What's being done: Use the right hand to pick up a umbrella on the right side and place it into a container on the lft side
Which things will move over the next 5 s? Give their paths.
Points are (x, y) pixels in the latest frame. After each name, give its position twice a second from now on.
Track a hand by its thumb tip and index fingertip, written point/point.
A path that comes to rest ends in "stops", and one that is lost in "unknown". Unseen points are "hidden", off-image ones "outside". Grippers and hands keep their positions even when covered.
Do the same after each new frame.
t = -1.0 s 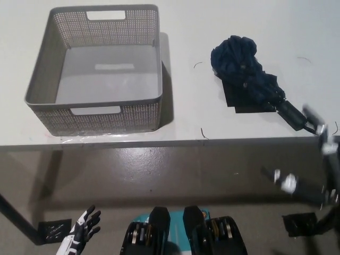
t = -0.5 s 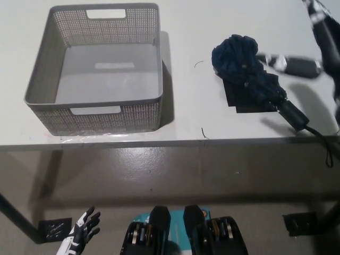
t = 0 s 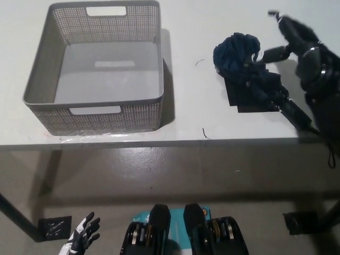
navy folded umbrella: (251, 78) (251, 78) (251, 76) (221, 34) hidden hidden (87, 52) (91, 71) (92, 78) stops
left robot hand: (75, 231)/(93, 212) (78, 231)/(96, 212) (79, 231)/(98, 213) (80, 232)/(99, 215) (81, 232)/(99, 215) (83, 230)/(102, 213) (88, 228)/(108, 211) (97, 225)/(117, 209) (99, 225)/(119, 210) (97, 226)/(117, 211) (91, 224)/(110, 209)
right robot hand: (245, 62)/(269, 13) (239, 103)/(262, 69) (248, 95)/(263, 71) (222, 55)/(235, 33) (148, 14)/(162, 3) (90, 26)/(100, 14) (100, 59)/(109, 27) (108, 41)/(125, 7) (144, 57)/(166, 8) (213, 126)/(240, 77) (253, 211)/(284, 168)

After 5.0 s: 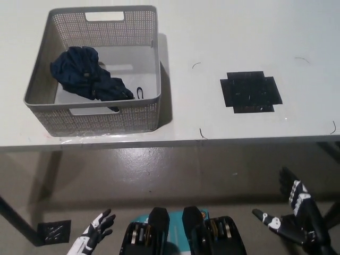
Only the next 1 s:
left robot hand: (91, 224)/(110, 209) (79, 212)/(98, 195) (78, 211)/(96, 194)
right robot hand: (253, 211)/(284, 168) (253, 201)/(280, 163) (250, 203)/(277, 164)

